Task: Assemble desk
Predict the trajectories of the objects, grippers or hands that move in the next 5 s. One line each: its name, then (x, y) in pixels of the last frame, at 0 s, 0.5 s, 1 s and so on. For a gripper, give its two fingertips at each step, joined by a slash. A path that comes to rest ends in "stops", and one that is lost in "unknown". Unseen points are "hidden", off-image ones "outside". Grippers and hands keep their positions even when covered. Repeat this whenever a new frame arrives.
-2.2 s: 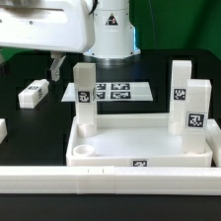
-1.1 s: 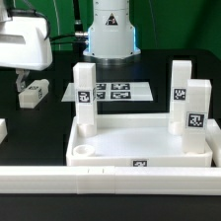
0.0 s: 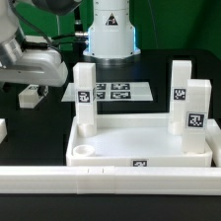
white desk leg: (34, 94) (34, 94) (34, 94) (34, 94) (33, 94) (36, 82) (38, 76) (36, 76) (34, 74) (35, 77) (37, 80)
gripper: (10, 91)/(39, 93) (13, 91)/(41, 92) (17, 91)/(44, 93) (14, 97)/(41, 99) (22, 97)/(34, 98) (26, 79)/(39, 80) (28, 75)/(41, 76) (27, 78)/(41, 78) (23, 67)/(39, 67) (13, 67)/(30, 68) (25, 64)/(43, 64)

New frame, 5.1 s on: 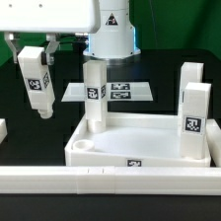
white desk leg: (37, 81) (58, 83) (71, 86) (76, 91) (77, 95) (82, 99) (83, 103) (82, 107) (85, 110) (87, 112) (87, 112)
gripper: (25, 64)/(43, 64) (63, 60)/(84, 60) (58, 62)/(80, 63) (69, 67)/(91, 67) (70, 71)/(91, 72) (75, 77)/(96, 78) (72, 78)/(93, 79) (73, 84)/(94, 86) (74, 86)/(94, 88) (61, 86)/(106, 89) (62, 79)/(108, 82)

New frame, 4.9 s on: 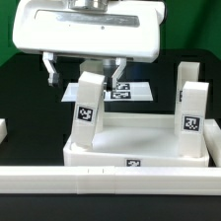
white desk leg: (87, 112) (87, 112) (87, 112) (87, 112) (87, 111) (84, 111) (85, 111) (86, 112) (89, 113) (91, 114) (91, 114)
gripper: (61, 84)/(106, 88) (65, 67)/(112, 68) (70, 81)/(116, 79) (65, 84)/(111, 83) (63, 86)/(108, 86) (74, 87)/(96, 87) (75, 86)/(96, 87) (77, 86)/(94, 90) (83, 87)/(92, 92) (84, 86)/(97, 96) (77, 87)/(113, 95)

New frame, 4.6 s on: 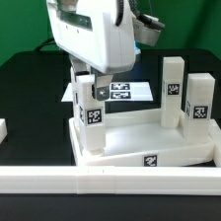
gripper: (83, 86)/(99, 96) (76, 88)/(115, 94) (70, 91)/(118, 90) (70, 94)/(117, 89) (82, 92)/(103, 91) (83, 91)/(102, 93) (87, 91)/(101, 96) (86, 90)/(104, 99) (77, 90)/(115, 98) (76, 94)/(123, 94) (74, 95)/(121, 90)

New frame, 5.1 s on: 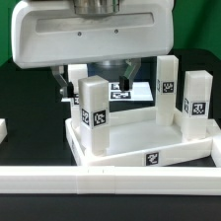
white desk leg: (94, 116) (94, 116) (94, 117) (93, 117) (97, 118) (97, 118) (97, 118) (97, 118) (98, 119) (97, 119) (97, 121)
white desk top with three legs: (139, 124) (139, 124) (139, 124) (138, 124) (134, 123) (133, 122) (133, 122) (133, 122) (132, 123) (133, 123) (125, 122)
gripper: (73, 96)/(120, 90) (82, 95)/(107, 91) (82, 94)/(103, 92) (84, 93)/(103, 96) (91, 93)/(104, 99) (81, 93)/(119, 101) (75, 96)/(124, 96) (75, 98)/(122, 93) (87, 97)/(108, 95) (85, 97)/(107, 97) (88, 98)/(105, 101)

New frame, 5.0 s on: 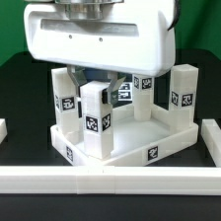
gripper: (88, 98)/(105, 101) (89, 97)/(102, 102) (78, 97)/(120, 103) (80, 97)/(128, 93) (78, 99)/(121, 91) (88, 98)/(111, 94) (85, 97)/(107, 97) (87, 96)/(104, 100) (87, 95)/(100, 101) (74, 94)/(112, 102) (73, 97)/(122, 96)

